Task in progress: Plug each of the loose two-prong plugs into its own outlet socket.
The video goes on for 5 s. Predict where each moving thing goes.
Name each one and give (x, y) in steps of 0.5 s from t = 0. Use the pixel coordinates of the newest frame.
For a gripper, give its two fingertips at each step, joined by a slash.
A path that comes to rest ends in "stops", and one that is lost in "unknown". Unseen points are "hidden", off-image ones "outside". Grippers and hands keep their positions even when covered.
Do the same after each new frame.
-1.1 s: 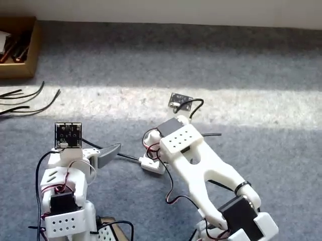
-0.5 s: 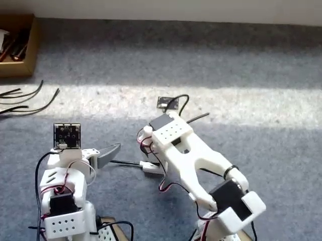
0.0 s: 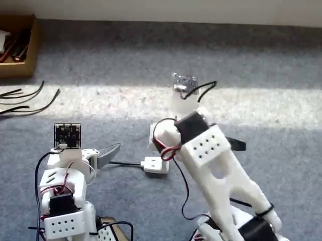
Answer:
white outlet socket with black cord: (155, 165) (155, 165) (155, 165) (155, 165) (155, 165) (156, 165) (157, 165) (162, 160) hidden hidden hidden
white plug with black cord: (165, 163) (165, 163) (165, 163) (165, 163) (165, 163) (166, 163) (167, 162) (171, 157) (93, 85) hidden hidden
left gripper: (71, 141)/(120, 144) (69, 140)/(120, 142) (94, 135)/(137, 151) (118, 130)/(154, 160) (142, 153)/(144, 193) (140, 155)/(136, 193) (153, 157)/(149, 191) (163, 155)/(160, 167) (82, 92)/(89, 101) outside outside
right gripper: (187, 147)/(246, 146) (221, 142)/(257, 149) (232, 146)/(254, 149) (243, 150)/(252, 149) (245, 161)/(252, 159) (258, 168)/(265, 167) stops

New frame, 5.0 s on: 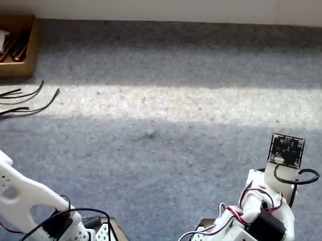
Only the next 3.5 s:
left gripper: outside outside outside (34, 110)/(75, 105) (73, 139)/(101, 136) (83, 151)/(107, 151) (87, 164)/(111, 169) (88, 169)/(112, 175)
right gripper: (259, 170)/(266, 169) (256, 169)/(263, 168) (230, 141)/(235, 140) (224, 141)/(230, 140) (222, 145)/(228, 144) (223, 149)/(228, 148) (223, 153)/(229, 152) (224, 158)/(230, 157)

